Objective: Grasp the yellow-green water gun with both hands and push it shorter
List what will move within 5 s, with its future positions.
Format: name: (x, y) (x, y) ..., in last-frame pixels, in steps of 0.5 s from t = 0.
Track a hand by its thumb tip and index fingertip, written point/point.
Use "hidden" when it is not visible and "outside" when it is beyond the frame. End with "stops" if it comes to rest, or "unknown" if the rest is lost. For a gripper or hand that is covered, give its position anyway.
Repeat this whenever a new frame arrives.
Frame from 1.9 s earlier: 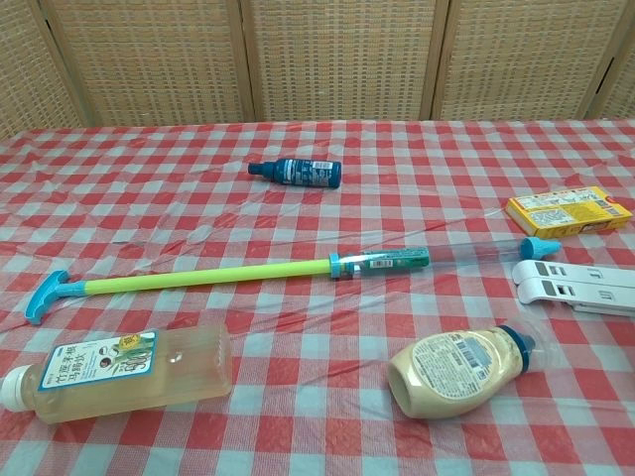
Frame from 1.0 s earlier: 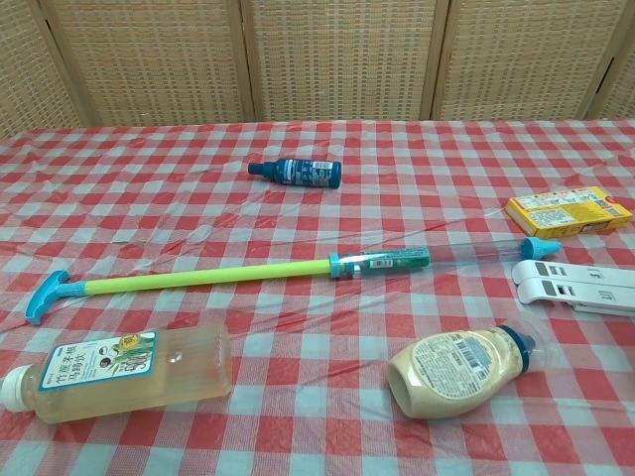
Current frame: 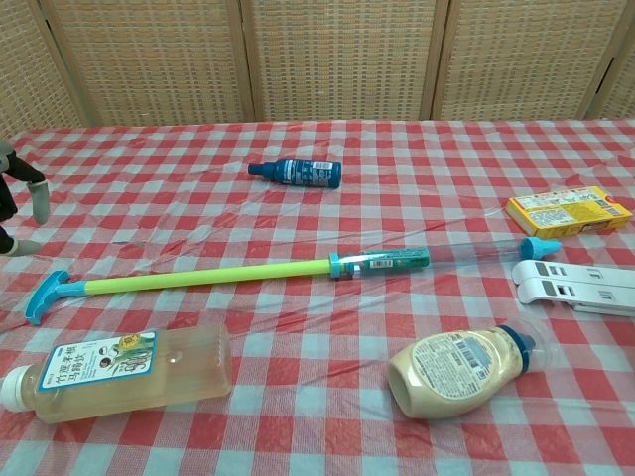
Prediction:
yellow-green water gun: (296, 269) (296, 269) (296, 269) (296, 269) (305, 263) (321, 219) (347, 167) (366, 152) (356, 166) (347, 176) (344, 158)
left robot hand: (39, 247)/(42, 220) (66, 276)/(73, 252) (74, 291)/(83, 271) (78, 298)/(86, 278) (85, 287)/(91, 266) (94, 226)/(97, 205) (111, 160)/(113, 139) (123, 134)/(126, 113) (112, 129)/(114, 108) (103, 125)/(106, 104) (101, 118)/(103, 98)
right robot hand: outside outside outside outside outside outside outside (601, 168)/(581, 72) (602, 187)/(586, 114) (601, 202)/(588, 144) (600, 207)/(588, 150)

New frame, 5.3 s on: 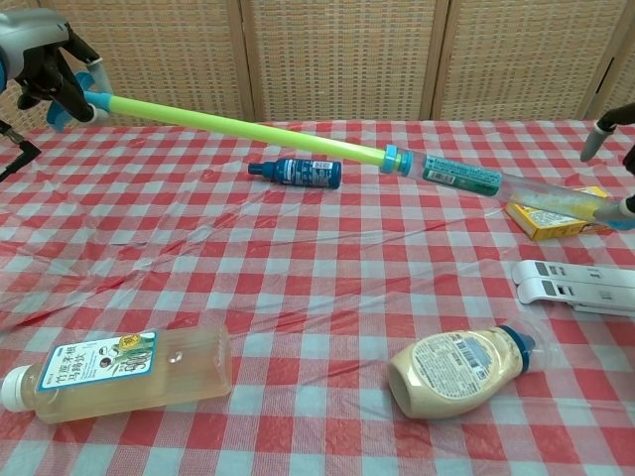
yellow-green water gun: (349, 152) (342, 149) (340, 148) (338, 147) (336, 152) (342, 166) (337, 170) (330, 169) (324, 169) (319, 173) (312, 176)
left robot hand: (106, 116)/(106, 95) (99, 116)/(99, 96) (96, 118)/(95, 97) (94, 126)/(94, 105) (102, 141)/(103, 120) (136, 164)/(137, 143) (157, 172)/(158, 151) (169, 172)/(170, 151) (179, 171)/(181, 151) (181, 173)/(186, 154) (173, 176)/(179, 156)
right robot hand: (595, 214)/(583, 159) (583, 220)/(574, 174) (580, 220)/(578, 184) (573, 204)/(576, 174) (549, 194)/(550, 165) (517, 198)/(515, 168) (486, 201)/(483, 169) (459, 198)/(455, 167) (435, 197)/(431, 167) (427, 203)/(420, 169) (440, 208)/(421, 157)

